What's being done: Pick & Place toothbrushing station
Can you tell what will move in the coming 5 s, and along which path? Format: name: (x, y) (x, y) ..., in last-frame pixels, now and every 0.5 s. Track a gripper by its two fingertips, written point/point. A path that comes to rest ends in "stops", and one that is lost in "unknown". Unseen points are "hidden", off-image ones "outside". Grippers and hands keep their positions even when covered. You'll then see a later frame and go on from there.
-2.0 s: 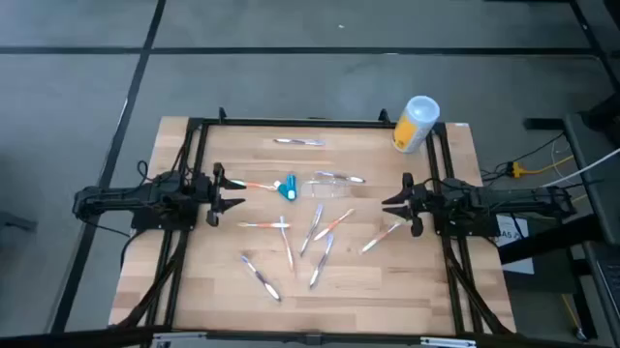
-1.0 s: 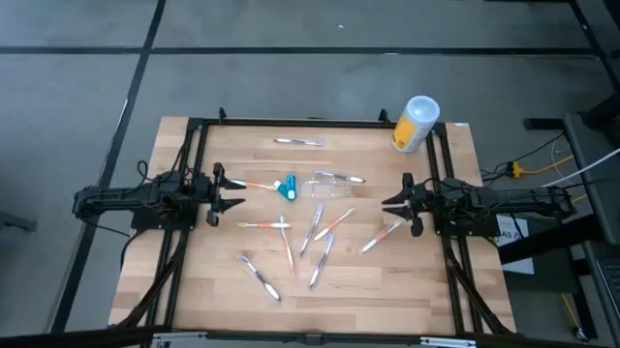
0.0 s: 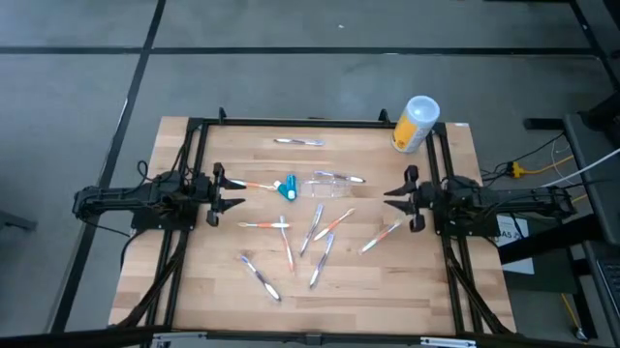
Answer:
robot's left gripper: (247, 189)/(246, 200) (247, 189)/(246, 200) (230, 164)/(227, 174) (181, 151)/(174, 162) (157, 140)/(150, 152) (222, 126)/(226, 129) (236, 150)/(241, 152) (245, 156)/(249, 158) (250, 155)/(254, 158) stops
robot's right gripper: (385, 200)/(384, 193) (391, 170)/(391, 169) (408, 164)/(404, 163) (415, 169)/(410, 167) (442, 155)/(437, 151) (402, 162)/(403, 160) (409, 207)/(414, 207) (398, 223)/(407, 223) (394, 219)/(404, 219) (381, 203)/(390, 205) (375, 206)/(383, 207)

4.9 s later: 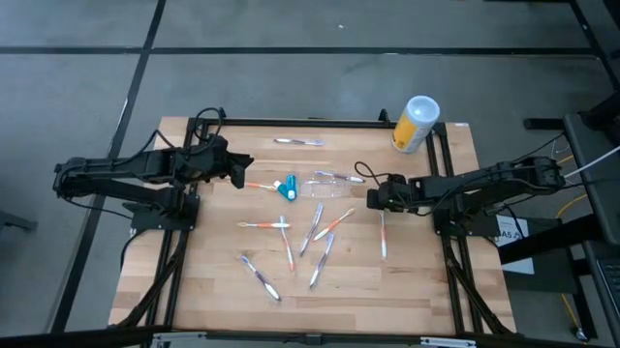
robot's left gripper: (251, 156)/(254, 159) (251, 156)/(254, 159) (251, 157)/(254, 159) (250, 163)/(255, 167) (258, 191)/(264, 197) (278, 205)/(285, 209) (282, 204)/(295, 202) (283, 199)/(296, 195) (283, 194)/(297, 191) (284, 195)/(297, 193) (289, 196)/(299, 194)
robot's right gripper: (375, 206)/(384, 207) (378, 205)/(381, 206) (371, 201)/(373, 201) (365, 202)/(375, 203) (363, 207)/(374, 208) (360, 215)/(370, 212) (364, 228)/(371, 224) (363, 227)/(369, 222) stops

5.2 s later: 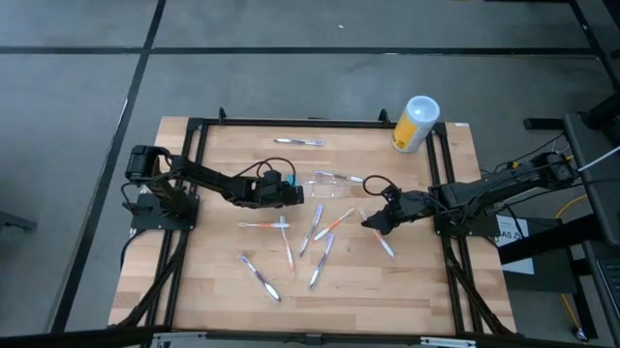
robot's left gripper: (288, 196)/(299, 195) (290, 194)/(298, 193) (292, 194)/(297, 193) (289, 192)/(297, 190) (282, 187)/(290, 185) (271, 182)/(279, 180) (269, 180)/(279, 178) (270, 187)/(280, 181) (275, 182)/(283, 176) (275, 166)/(285, 163) (274, 177)/(284, 177)

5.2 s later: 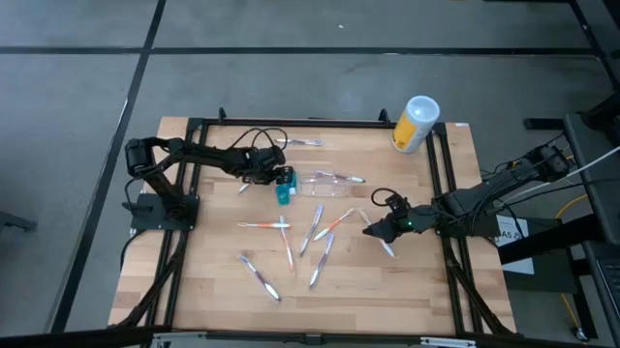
teal toothpaste tube: (282, 191) (282, 191) (282, 191) (281, 191) (277, 191) (288, 180) (306, 171) (321, 169) (325, 170) (325, 173) (323, 178)
robot's left gripper: (274, 180)/(284, 180) (273, 185)/(283, 182) (275, 183)/(283, 180) (275, 185)/(283, 183) (275, 183)/(279, 182) (283, 161)/(287, 161) (302, 159)/(306, 160) (319, 154)/(324, 156) (324, 157)/(329, 160) (325, 162)/(330, 165) (325, 168)/(329, 171)

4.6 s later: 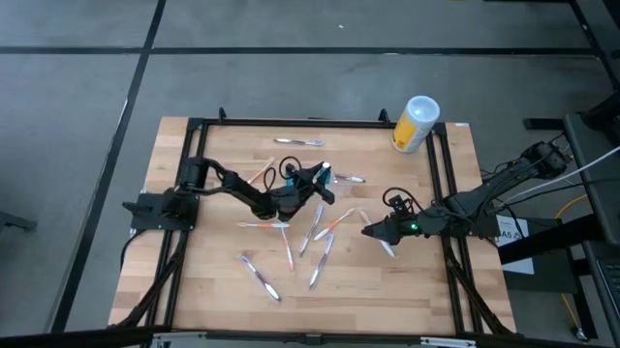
robot's left gripper: (326, 163)/(330, 166) (324, 169)/(328, 172) (322, 167)/(326, 170) (322, 162)/(327, 166) (323, 161)/(329, 165) (323, 165)/(329, 169) (324, 168)/(329, 172) (322, 169)/(328, 173) (321, 165)/(327, 169) (289, 153)/(297, 155) (269, 153)/(275, 154)

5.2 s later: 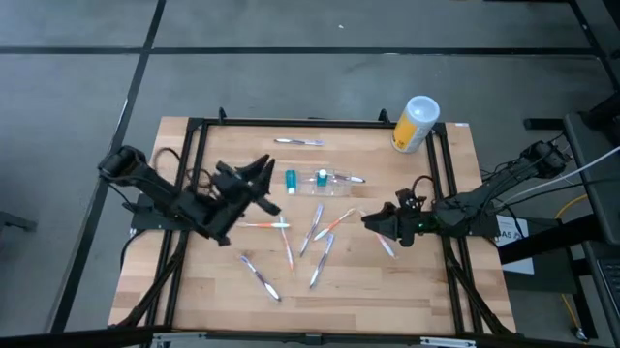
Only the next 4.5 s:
teal toothpaste tube: (292, 183) (292, 183) (292, 183) (292, 183) (291, 184) (290, 189) (295, 212) (306, 216) (319, 219) (325, 219)
robot's left gripper: (268, 154)/(273, 157) (235, 106)/(240, 111) (252, 126)/(256, 130) (269, 144)/(273, 145) (285, 161)/(286, 161) (288, 177)/(289, 177) (283, 204)/(284, 205) (294, 209)/(294, 209) (305, 217)/(305, 217) (313, 214)/(313, 214)
robot's right gripper: (365, 225)/(362, 219) (373, 219)/(366, 211) (372, 218)/(366, 210) (372, 215)/(366, 206) (372, 213)/(366, 204) (373, 214)/(367, 207) (376, 218)/(371, 210) (376, 230)/(372, 222) (375, 232)/(373, 225) (365, 228)/(367, 224)

